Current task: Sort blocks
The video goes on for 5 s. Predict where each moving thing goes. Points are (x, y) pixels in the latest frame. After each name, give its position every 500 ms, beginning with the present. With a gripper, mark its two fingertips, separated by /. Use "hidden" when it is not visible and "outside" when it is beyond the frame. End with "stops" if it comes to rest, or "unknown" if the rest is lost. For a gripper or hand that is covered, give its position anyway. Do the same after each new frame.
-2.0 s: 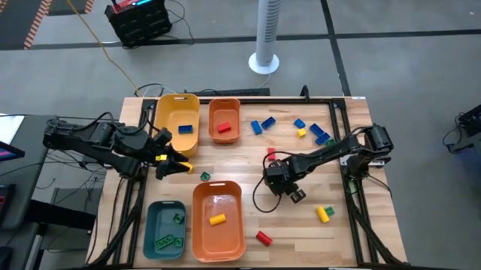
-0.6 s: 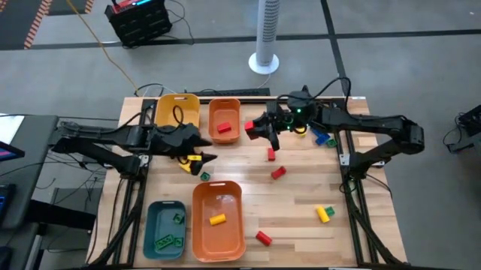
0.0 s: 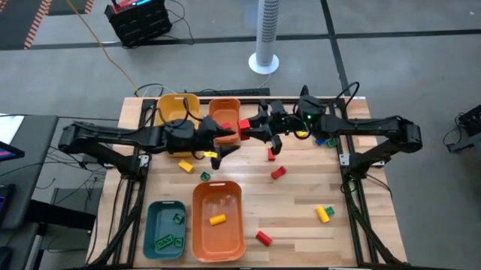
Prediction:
red rectangular block: (244, 130) (243, 126) (243, 126) (242, 123) (240, 119) (226, 120) hidden hidden hidden (228, 134) (228, 134)
robot's left gripper: (237, 132)/(240, 145) (242, 124)/(246, 138) (242, 121)/(246, 135) (243, 122)/(245, 128) (240, 119)/(242, 124) (222, 121)/(225, 123) (221, 127)/(224, 130) (220, 123)/(223, 127) (220, 123)/(224, 128) (219, 120)/(223, 127) (223, 120)/(228, 127)
robot's right gripper: (242, 129)/(241, 123) (241, 128)/(240, 122) (241, 129)/(239, 123) (240, 133)/(238, 123) (245, 124)/(246, 114) (258, 120)/(263, 112) (254, 129)/(259, 120) (254, 135)/(258, 125) (254, 135)/(258, 125) (254, 134)/(258, 125) (257, 129)/(261, 120)

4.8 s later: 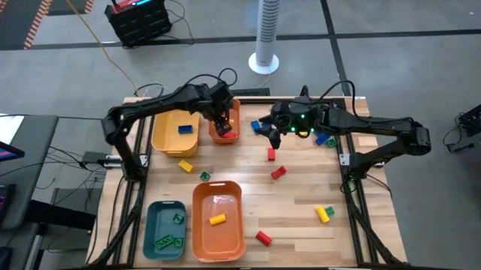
yellow cube: (301, 133) (301, 133) (301, 133) (301, 133) (301, 133) hidden (264, 130) (260, 129) (254, 133) stops
robot's left gripper: (222, 115)/(226, 123) (222, 127)/(228, 135) (219, 129)/(224, 138) (211, 133)/(216, 142) (208, 134)/(214, 142) (208, 133)/(214, 142) (222, 142)/(227, 151) (247, 137)/(249, 148) (250, 128)/(252, 140) stops
robot's right gripper: (255, 130)/(259, 121) (260, 132)/(265, 123) (283, 131)/(290, 123) (296, 133)/(306, 127) (297, 138)/(306, 132) (295, 137)/(300, 134) (264, 132)/(265, 128) (260, 133)/(259, 129) (254, 132)/(254, 130) (250, 134)/(250, 132) (251, 131)/(250, 128)

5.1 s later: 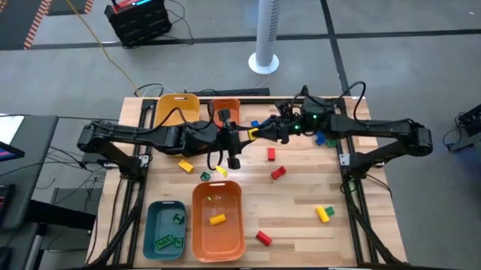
yellow cube: (253, 134) (252, 133) (249, 135) (235, 155) (207, 189) hidden hidden hidden hidden hidden (223, 210)
robot's left gripper: (253, 129)/(255, 138) (252, 130)/(254, 138) (251, 130)/(253, 138) (233, 153)/(234, 161) (205, 195)/(206, 200) (210, 205)/(214, 211) (216, 205)/(220, 210) (222, 204)/(225, 211) (220, 206)/(223, 212) (219, 207)/(225, 217) (219, 196)/(223, 208)
robot's right gripper: (252, 130)/(251, 127) (254, 128)/(254, 125) (256, 125)/(257, 122) (271, 122)/(274, 120) (292, 129)/(300, 126) (287, 134)/(294, 130) (285, 140)/(291, 134) (284, 140)/(291, 133) (284, 141)/(290, 134) (284, 140)/(290, 133) (282, 150)/(286, 141)

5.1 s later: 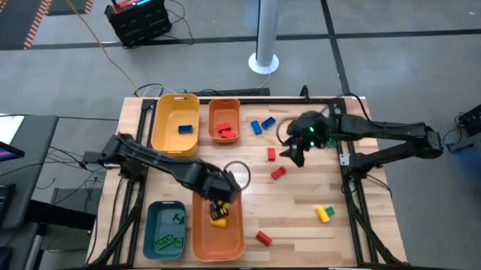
red cylinder: (264, 238) (264, 238) (264, 238) (264, 238) (264, 238) (265, 238) hidden hidden hidden (256, 145) (233, 129)
robot's left gripper: (218, 190)/(222, 202) (215, 145)/(216, 158) (217, 130)/(216, 143) (215, 131)/(214, 143) (215, 131)/(214, 143) (213, 132)/(212, 144) (212, 132)/(211, 144) (215, 132)/(215, 145) (216, 136)/(219, 148) (201, 133)/(206, 145) (201, 125)/(207, 138)
robot's right gripper: (279, 155)/(282, 146) (278, 196)/(281, 185) (265, 232)/(269, 219) (259, 243)/(265, 230) (262, 242)/(267, 230) (264, 240)/(269, 228) (267, 234)/(269, 226) (282, 204)/(283, 199) (276, 160)/(276, 154) (258, 149)/(258, 144) (231, 127)/(233, 123)

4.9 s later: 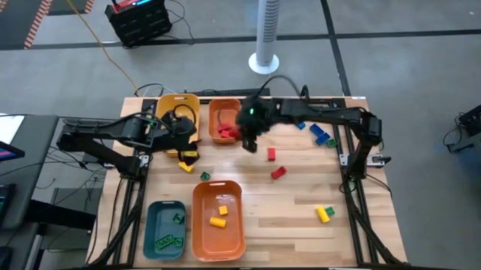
robot's left gripper: (195, 128)/(201, 139) (217, 123)/(223, 136) (227, 128)/(231, 139) (233, 130)/(235, 139) (233, 135)/(233, 135) (232, 129)/(234, 139) (231, 126)/(234, 137) (230, 128)/(232, 140) (229, 128)/(232, 140) (232, 132)/(233, 139) (227, 129)/(229, 136)
robot's right gripper: (237, 137)/(238, 133) (239, 127)/(240, 123) (239, 139)/(239, 133) (235, 142)/(235, 136) (235, 142)/(234, 135) (235, 139)/(235, 132) (235, 139)/(235, 132) (235, 139)/(234, 132) (234, 139)/(233, 132) (234, 142)/(233, 134) (238, 139)/(237, 127)

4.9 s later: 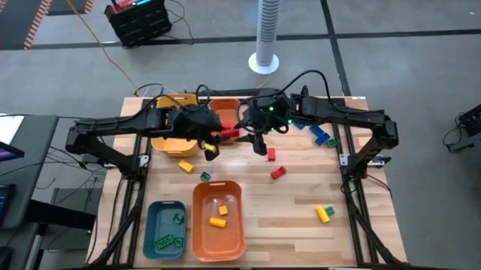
red cylinder: (230, 133) (228, 124) (224, 123) stops
robot's left gripper: (227, 130)/(229, 137) (226, 121)/(228, 126) (217, 128)/(220, 132) (217, 123)/(220, 127) (218, 115)/(222, 120) (219, 111)/(225, 117) (217, 101)/(222, 108) (220, 118)/(224, 126) (218, 124)/(222, 133) stops
robot's right gripper: (236, 140)/(235, 128) (246, 139)/(246, 126) (249, 141)/(250, 128) (246, 143)/(248, 130) (246, 147)/(247, 133) (247, 144)/(248, 131) (264, 129)/(268, 116) (273, 134)/(278, 124) (284, 174)/(281, 163) stops

